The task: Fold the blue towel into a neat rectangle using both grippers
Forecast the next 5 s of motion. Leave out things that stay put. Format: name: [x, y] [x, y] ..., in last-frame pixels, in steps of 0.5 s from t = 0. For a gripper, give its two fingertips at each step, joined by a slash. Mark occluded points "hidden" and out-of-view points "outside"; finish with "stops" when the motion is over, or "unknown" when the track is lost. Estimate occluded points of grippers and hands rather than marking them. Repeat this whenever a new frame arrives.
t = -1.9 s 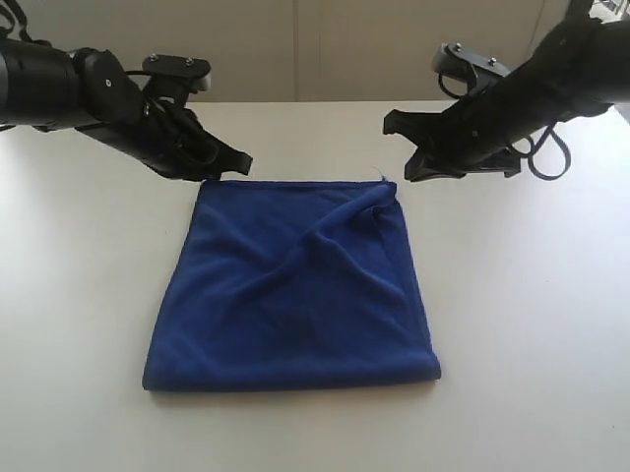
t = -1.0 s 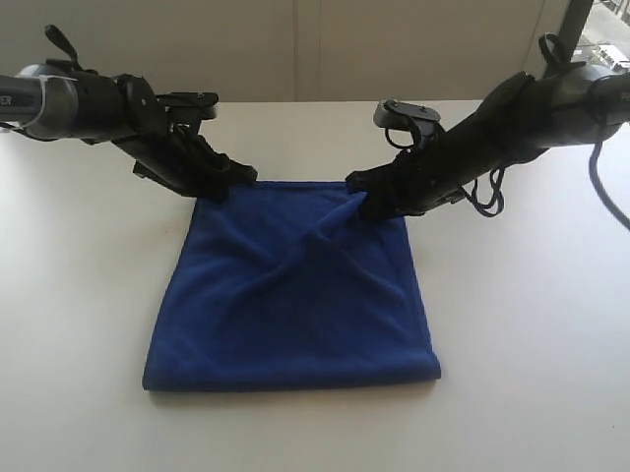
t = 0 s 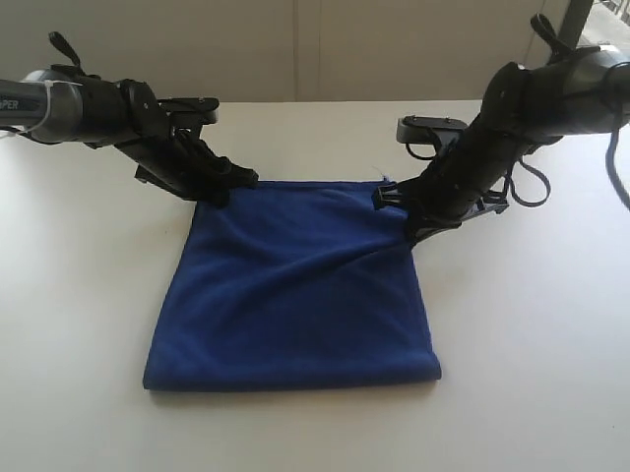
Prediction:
blue towel: [295, 292] [295, 293] [295, 293] [295, 293] [294, 293] [293, 294] [299, 296] [304, 298] [304, 297] [303, 292] [301, 281]
robot's left gripper: [229, 202]/[232, 202] [228, 204]/[231, 204] [221, 195]/[224, 194] [243, 236]/[246, 236] [244, 237]/[247, 237] [244, 237]/[247, 237] [244, 237]/[247, 237] [244, 236]/[247, 236] [243, 201]/[246, 201] [246, 206]/[249, 206] [242, 196]/[244, 196]
robot's right gripper: [408, 235]/[409, 235] [393, 239]/[425, 241] [410, 240]/[436, 241] [386, 267]/[411, 268] [378, 285]/[409, 285] [394, 286]/[395, 286] [413, 284]/[414, 284] [423, 293]/[430, 292] [409, 199]/[422, 198] [390, 203]/[391, 203] [379, 192]/[379, 192]

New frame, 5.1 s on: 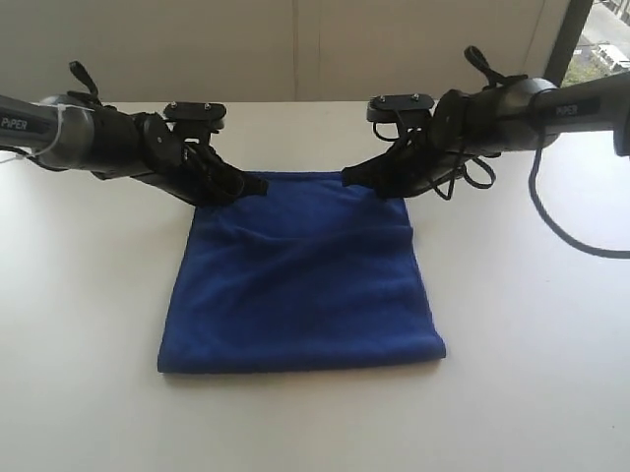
blue towel: [301, 278] [301, 278] [301, 280] [300, 286] [298, 293] [298, 294] [298, 293] [297, 290] [298, 291] [301, 289] [305, 276]
robot's left gripper: [237, 195]/[240, 195] [239, 231]/[242, 231] [239, 323]/[242, 324] [232, 335]/[235, 336] [254, 248]/[258, 248] [297, 305]/[301, 306] [309, 335]/[313, 336] [309, 340]/[313, 341] [309, 341]/[313, 342] [314, 341]/[318, 341] [312, 351]/[316, 352]
robot's right gripper: [378, 192]/[379, 192] [406, 235]/[406, 235] [418, 339]/[418, 339] [434, 376]/[434, 376] [413, 286]/[413, 286] [393, 212]/[394, 212] [379, 216]/[379, 216] [378, 203]/[379, 203] [385, 184]/[385, 184] [332, 216]/[332, 216] [330, 182]/[330, 182]

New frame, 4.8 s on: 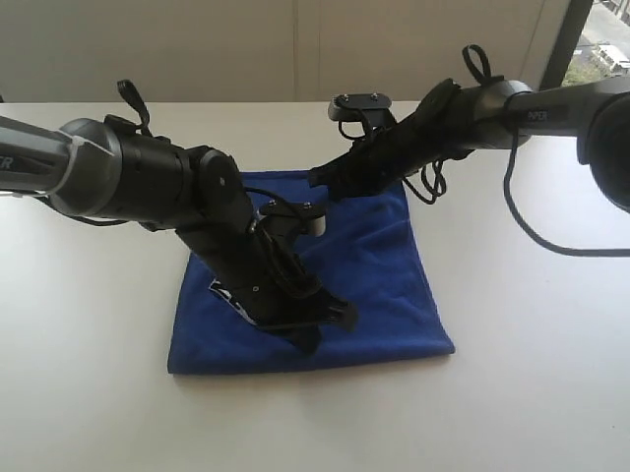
robot's left gripper: [313, 347]/[317, 348] [314, 297]/[317, 298] [227, 214]/[230, 213] [277, 205]/[279, 205] [278, 220]/[281, 220] [248, 209]/[251, 209] [245, 189]/[248, 189] [238, 186]/[241, 186] [237, 201]/[240, 201] [237, 197]/[239, 197] [259, 211]/[262, 211]
robot's right gripper: [332, 192]/[332, 192] [367, 158]/[367, 158] [396, 240]/[397, 240] [394, 263]/[394, 263] [393, 273]/[393, 273] [392, 274]/[392, 274] [396, 266]/[396, 266] [375, 292]/[376, 292] [381, 324]/[381, 324] [383, 325]/[383, 325] [398, 193]/[398, 193]

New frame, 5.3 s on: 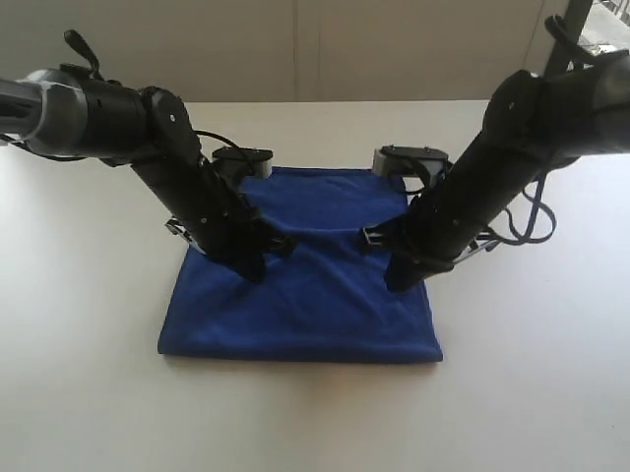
blue towel: [301, 269] [301, 269] [301, 269] [302, 271] [304, 274] [308, 277] [311, 281] [314, 283] [314, 283] [305, 295] [305, 296]
robot's left gripper: [261, 276]/[264, 276] [206, 297]/[210, 298] [206, 311]/[210, 312] [185, 348]/[189, 350] [192, 309]/[196, 311] [186, 340]/[190, 341] [173, 373]/[177, 374] [188, 355]/[192, 356] [180, 347]/[184, 349] [168, 384]/[172, 386] [158, 331]/[162, 333]
robot's right gripper: [390, 284]/[390, 284] [386, 306]/[387, 306] [407, 329]/[407, 329] [422, 360]/[422, 360] [420, 321]/[420, 321] [419, 342]/[419, 342] [433, 373]/[433, 373] [436, 354]/[436, 354] [421, 355]/[421, 355] [429, 370]/[430, 370] [421, 305]/[421, 305]

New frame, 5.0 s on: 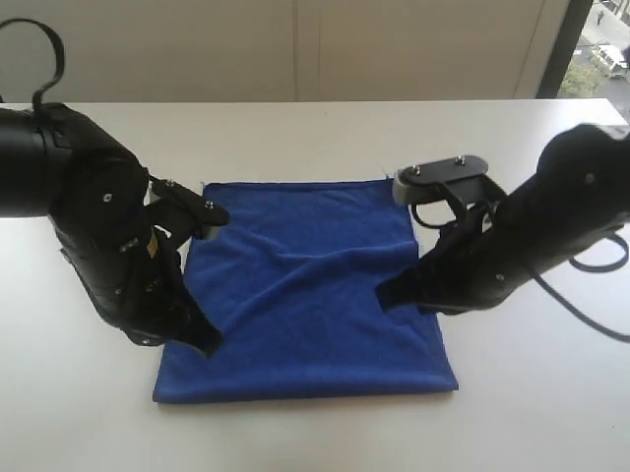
robot's left gripper: [158, 331]/[162, 333] [139, 240]/[143, 241] [133, 185]/[136, 185] [162, 168]/[168, 168] [163, 177]/[191, 176] [172, 156]/[199, 155] [180, 170]/[215, 169] [181, 181]/[223, 182] [189, 182]/[228, 184] [213, 188]/[226, 189] [211, 162]/[215, 162]
robot's right gripper: [421, 305]/[421, 305] [431, 177]/[432, 177] [399, 171]/[407, 171] [388, 164]/[401, 163] [385, 175]/[401, 173] [389, 184]/[396, 183] [392, 183]/[393, 183] [392, 183]/[393, 183] [392, 183]/[393, 183] [392, 183]/[393, 183] [394, 167]/[395, 167]

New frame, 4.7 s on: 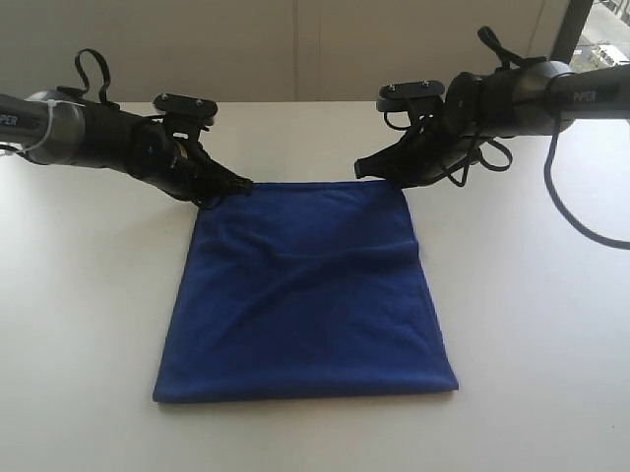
robot's left gripper: [218, 188]/[221, 188] [210, 162]/[214, 162] [203, 169]/[207, 169] [182, 166]/[229, 170] [179, 176]/[202, 178] [143, 223]/[146, 223] [140, 295]/[144, 295] [126, 361]/[174, 346] [132, 366]/[192, 350] [145, 334]/[176, 378] [160, 336]/[168, 393]
robot's right gripper: [392, 183]/[393, 183] [394, 156]/[394, 156] [392, 167]/[392, 167] [377, 174]/[406, 171] [391, 173]/[403, 171] [427, 209]/[427, 209] [455, 274]/[455, 274] [455, 346]/[470, 349] [430, 362]/[464, 368] [435, 363]/[453, 335] [439, 380]/[435, 341]

